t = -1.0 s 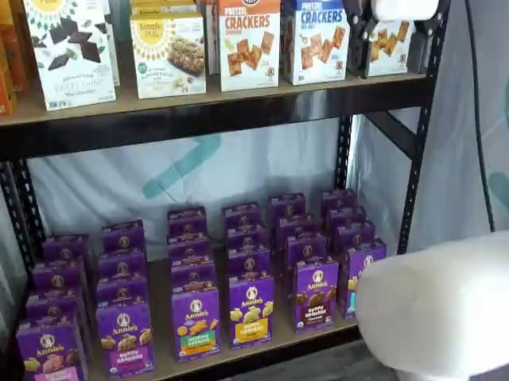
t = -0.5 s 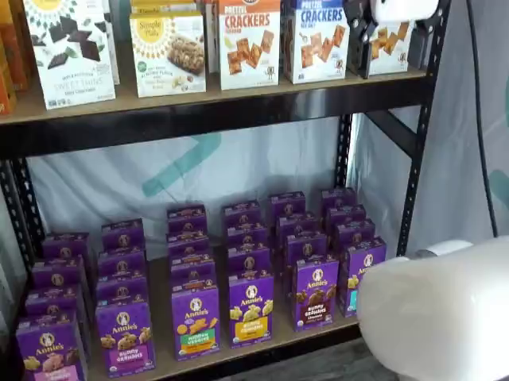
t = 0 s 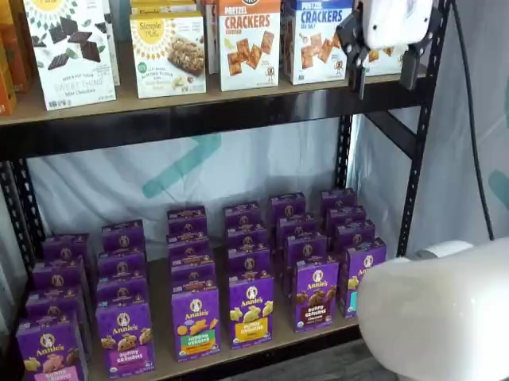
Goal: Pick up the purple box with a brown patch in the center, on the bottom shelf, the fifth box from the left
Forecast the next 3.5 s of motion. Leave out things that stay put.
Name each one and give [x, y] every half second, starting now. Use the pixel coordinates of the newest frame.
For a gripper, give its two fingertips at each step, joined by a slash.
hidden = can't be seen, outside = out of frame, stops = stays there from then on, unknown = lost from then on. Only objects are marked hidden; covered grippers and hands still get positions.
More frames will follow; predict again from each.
white gripper with black fingers: [360, 98]/[410, 89] [350, 150]/[398, 142] [339, 199]/[383, 192] [328, 247]/[370, 240] [322, 277]/[361, 271] [317, 301]/[355, 294] [310, 310]/[346, 303] [302, 319]/[338, 312]

